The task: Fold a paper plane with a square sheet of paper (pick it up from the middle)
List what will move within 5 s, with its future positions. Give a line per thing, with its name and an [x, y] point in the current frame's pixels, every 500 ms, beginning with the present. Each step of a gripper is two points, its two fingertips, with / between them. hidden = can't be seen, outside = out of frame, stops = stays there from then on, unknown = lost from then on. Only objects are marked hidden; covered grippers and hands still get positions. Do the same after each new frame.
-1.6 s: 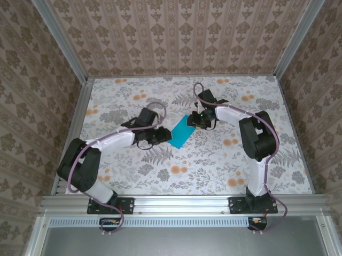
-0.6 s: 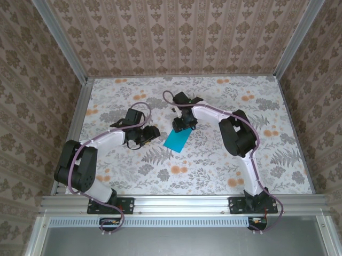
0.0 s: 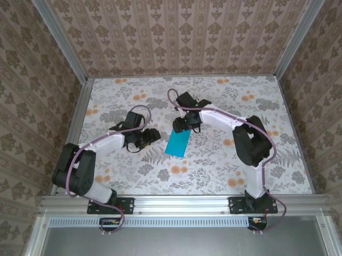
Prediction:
robot's left gripper: [150, 143]/[158, 138] [152, 145]/[162, 140] [157, 146]/[166, 140] [164, 151]/[173, 146] [169, 149]/[176, 145] [173, 143]/[179, 140] [177, 137]/[184, 134] [176, 139]/[183, 136] stops
robot's right gripper: [177, 130]/[186, 127] [180, 128]/[189, 128] [178, 126]/[188, 126] [178, 125]/[188, 126] [178, 125]/[188, 126] [179, 125]/[188, 126] [180, 125]/[188, 127] [180, 124]/[188, 126] [185, 128]/[192, 131] [184, 136]/[188, 138] [185, 140]/[186, 141]

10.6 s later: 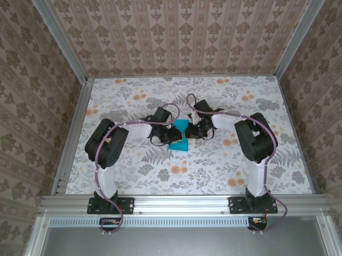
robot's right gripper: [186, 137]/[188, 137] [187, 135]/[191, 136] [184, 145]/[189, 146] [184, 144]/[187, 146] [187, 145]/[187, 145] [187, 145]/[187, 145] [188, 143]/[191, 144] [182, 145]/[184, 145] [185, 148]/[186, 148] [186, 149]/[187, 150] [187, 151]/[189, 151]

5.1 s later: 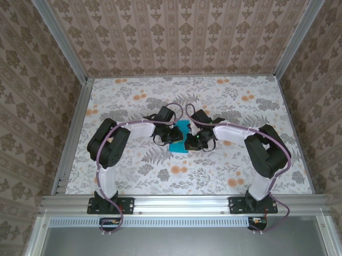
robot's left gripper: [179, 140]/[181, 140] [179, 140]/[181, 140] [179, 141]/[181, 140] [179, 141]/[181, 140] [179, 141]/[182, 140] [180, 139]/[182, 138] [182, 142]/[184, 141] [182, 144]/[183, 143] [179, 142]/[180, 141] [173, 137]/[174, 136] [166, 134]/[169, 133]

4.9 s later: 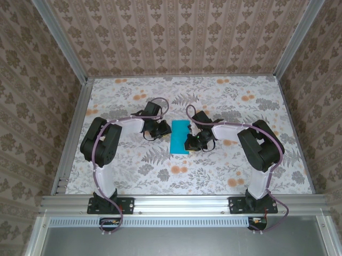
turquoise folded paper: [180, 137] [181, 137] [181, 137] [181, 137] [180, 137] [180, 137] [180, 137] [181, 135] [170, 132] [160, 128] [150, 124]
robot's left gripper: [168, 134]/[170, 133] [177, 135]/[178, 134] [177, 140]/[178, 139] [177, 139]/[178, 139] [176, 140]/[177, 139] [176, 137]/[179, 135] [173, 141]/[177, 139] [174, 138]/[180, 134] [177, 137]/[180, 135] [175, 135]/[175, 134] [154, 118]/[154, 118]
robot's right gripper: [186, 150]/[187, 150] [186, 148]/[187, 149] [184, 145]/[185, 145] [184, 147]/[185, 147] [188, 152]/[190, 153] [188, 139]/[192, 140] [183, 138]/[188, 138] [189, 134]/[189, 134] [188, 133]/[189, 134] [191, 127]/[198, 129] [201, 122]/[213, 125]

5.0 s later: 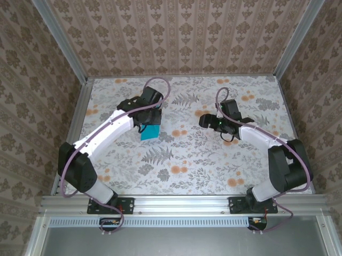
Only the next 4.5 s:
turquoise folded paper: [150, 124] [156, 124] [161, 125] [167, 127] [174, 129] [176, 130] stops
robot's left gripper: [153, 118]/[154, 118] [155, 121]/[155, 121] [171, 130]/[173, 131] [177, 132]/[182, 135] [178, 121]/[188, 123] [166, 127]/[170, 126] [170, 130]/[173, 128] stops
robot's right gripper: [201, 122]/[214, 125] [211, 118]/[224, 123] [215, 116]/[227, 122] [216, 116]/[228, 122] [209, 122]/[220, 128] [190, 129]/[201, 133] [182, 136]/[192, 140] [179, 141]/[187, 146] [178, 142]/[183, 145] [181, 144]/[181, 144]

